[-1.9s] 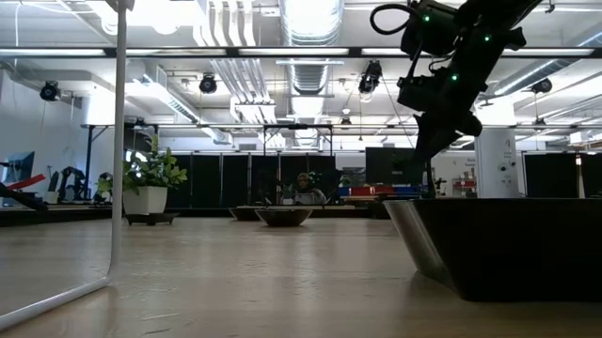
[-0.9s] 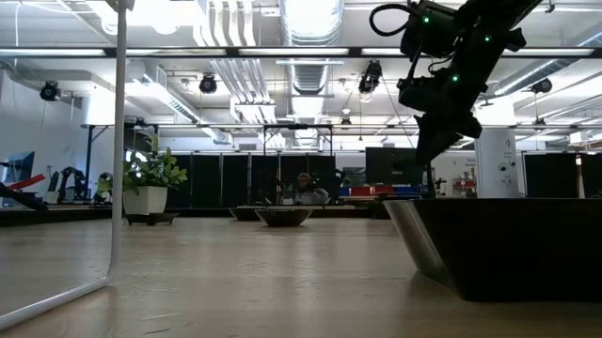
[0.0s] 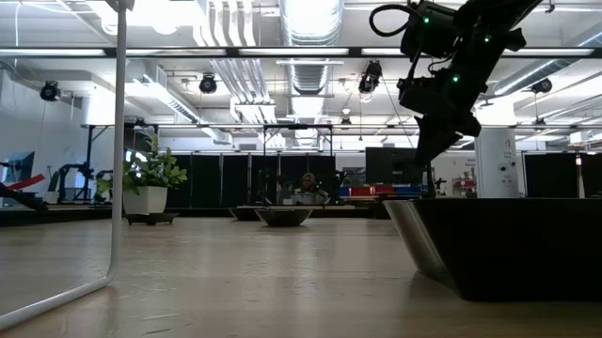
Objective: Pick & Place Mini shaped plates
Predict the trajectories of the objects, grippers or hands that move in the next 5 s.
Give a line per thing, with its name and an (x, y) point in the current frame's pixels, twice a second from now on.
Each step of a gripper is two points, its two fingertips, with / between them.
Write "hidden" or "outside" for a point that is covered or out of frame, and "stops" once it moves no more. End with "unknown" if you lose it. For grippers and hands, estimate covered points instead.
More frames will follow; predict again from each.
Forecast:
black angular mini bowl: hidden hidden hidden hidden hidden hidden hidden (414, 194) (406, 187) (377, 107) (352, 82)
robot's right gripper: (418, 166)/(418, 166) (418, 167)/(418, 167) (418, 167)/(420, 168) (435, 178)/(443, 179) (432, 184)/(440, 185) (430, 197)/(438, 198) (435, 207)/(443, 208) (436, 221)/(441, 221) (426, 194)/(426, 194) (393, 108)/(393, 108) (361, 84)/(361, 84)

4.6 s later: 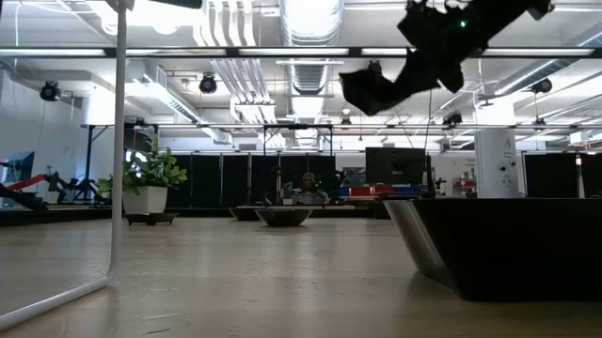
black angular mini bowl: (372, 91) (347, 80) (322, 69) (302, 60) (302, 60) (301, 60) (302, 59) (282, 35) (257, 6) hidden hidden
robot's left gripper: (198, 2)/(200, 2) outside (261, 33)/(268, 33) (265, 38)/(272, 38) (271, 50)/(279, 49) (275, 53)/(280, 52) (278, 51)/(278, 51) (279, 50)/(279, 50) (251, 13)/(251, 13) outside outside
robot's right gripper: (387, 98)/(387, 98) (354, 84)/(354, 84) (322, 72)/(322, 72) (319, 64)/(319, 64) (318, 64)/(318, 64) (318, 64)/(318, 64) (317, 63)/(319, 63) (319, 35)/(323, 38) outside outside outside

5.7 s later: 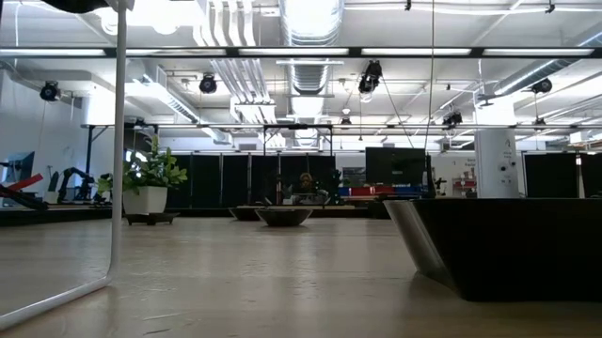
black footed mini plate: (150, 219) (150, 219) (150, 219) (150, 219) (150, 219) (150, 219) (150, 219) (150, 219) (150, 219) (150, 219) (150, 197)
robot's left gripper: outside outside outside outside (179, 24)/(178, 14) (179, 115)/(184, 114) (177, 153)/(185, 154) (170, 188)/(178, 190) (162, 204)/(170, 207) (159, 211)/(167, 215) (160, 212)/(161, 213)

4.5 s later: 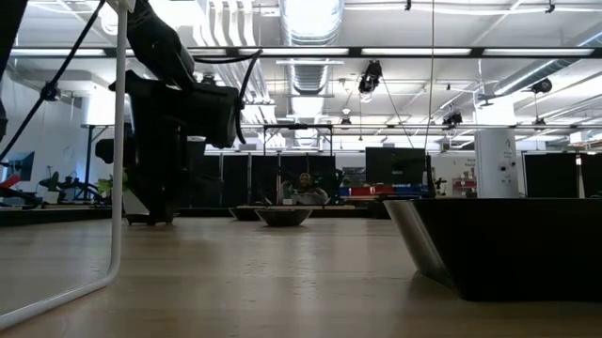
black footed mini plate: (150, 219) (150, 197) (150, 175) (150, 161) hidden hidden hidden hidden hidden hidden hidden
robot's left gripper: (159, 211)/(167, 215) (160, 212)/(161, 213) (161, 182)/(161, 182) (145, 115)/(145, 115) outside outside outside stops

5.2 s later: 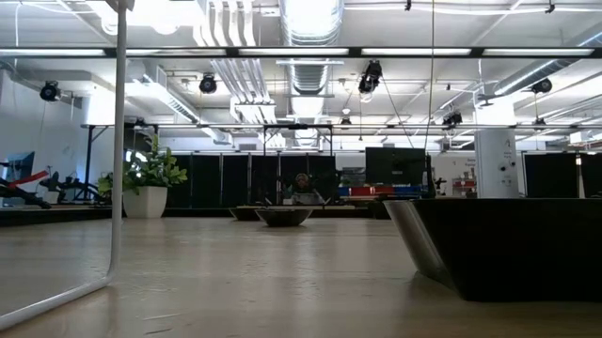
robot's right gripper: outside outside outside outside (463, 59)/(463, 65) (488, 115)/(492, 120) (518, 167)/(525, 173) (526, 194)/(533, 201) (522, 198)/(528, 206) (521, 197)/(527, 205) (528, 193)/(531, 202)

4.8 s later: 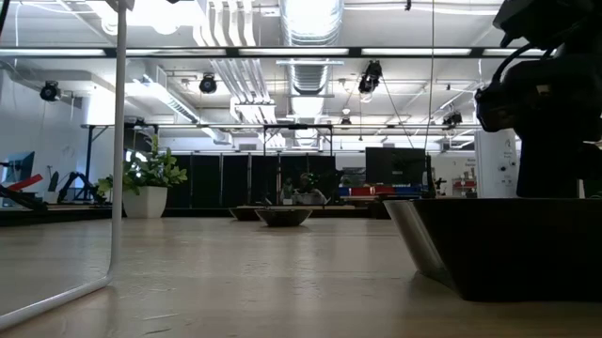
black square mini dish: hidden hidden hidden (519, 218) (489, 172) (399, 74) (373, 51) (343, 44) (322, 36) (314, 27) (314, 26)
robot's left gripper: outside outside outside outside outside outside outside outside outside outside (290, 3)/(295, 3)
robot's right gripper: (524, 197)/(529, 206) (521, 193)/(525, 203) (520, 206)/(524, 214) (510, 225)/(511, 228) (465, 170)/(465, 170) (388, 71)/(388, 71) (373, 45)/(373, 45) (347, 40)/(347, 40) (325, 26)/(325, 26) (321, 19)/(321, 19) (321, 19)/(321, 19)

